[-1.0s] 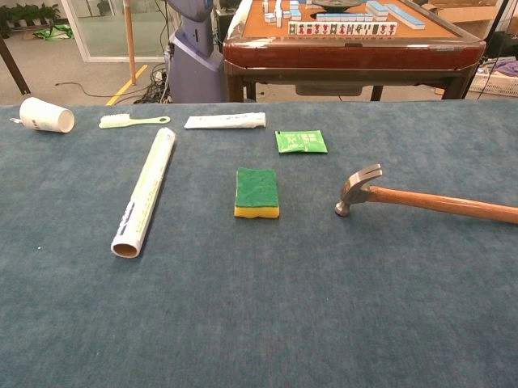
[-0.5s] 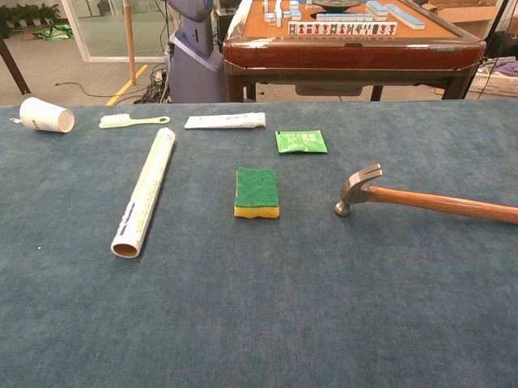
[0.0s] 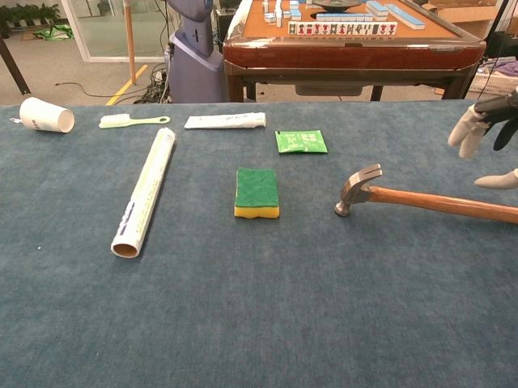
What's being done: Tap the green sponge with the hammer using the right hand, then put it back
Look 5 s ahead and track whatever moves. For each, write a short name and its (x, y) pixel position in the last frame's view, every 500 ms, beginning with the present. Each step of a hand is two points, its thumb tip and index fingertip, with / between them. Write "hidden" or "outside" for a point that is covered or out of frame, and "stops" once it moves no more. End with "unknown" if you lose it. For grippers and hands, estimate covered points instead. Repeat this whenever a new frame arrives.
claw hammer with wooden handle: (421, 200) (421, 200) (421, 200) (421, 200) (420, 198) (418, 186) (410, 162) (369, 132) (339, 138) (341, 148) (334, 134)
right five-fingered robot hand: (476, 183)/(451, 144) (425, 196)/(403, 165) (402, 207)/(382, 181) (390, 211)/(373, 191) (388, 206)/(372, 196) (388, 189)/(373, 196) (381, 165)/(365, 170) (338, 138)/(321, 144) (304, 147)/(289, 152) (300, 161)/(287, 165) (299, 139)/(284, 143)

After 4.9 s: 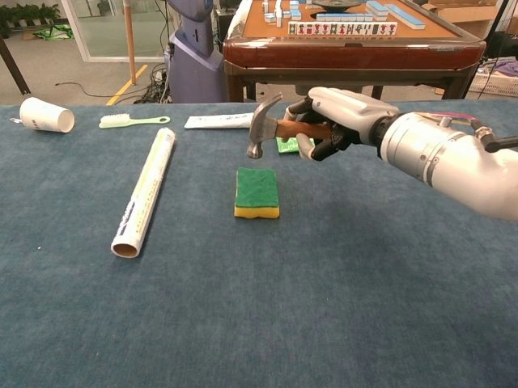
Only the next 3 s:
claw hammer with wooden handle: (333, 133) (340, 141) (351, 140) (395, 163) (402, 191) (406, 209) (406, 209)
right five-fingered robot hand: (299, 136)/(283, 141) (299, 150)/(285, 153) (317, 147)/(301, 152) (365, 166)/(347, 162) (376, 198)/(353, 151) (411, 193)/(388, 135) (454, 157)/(436, 120)

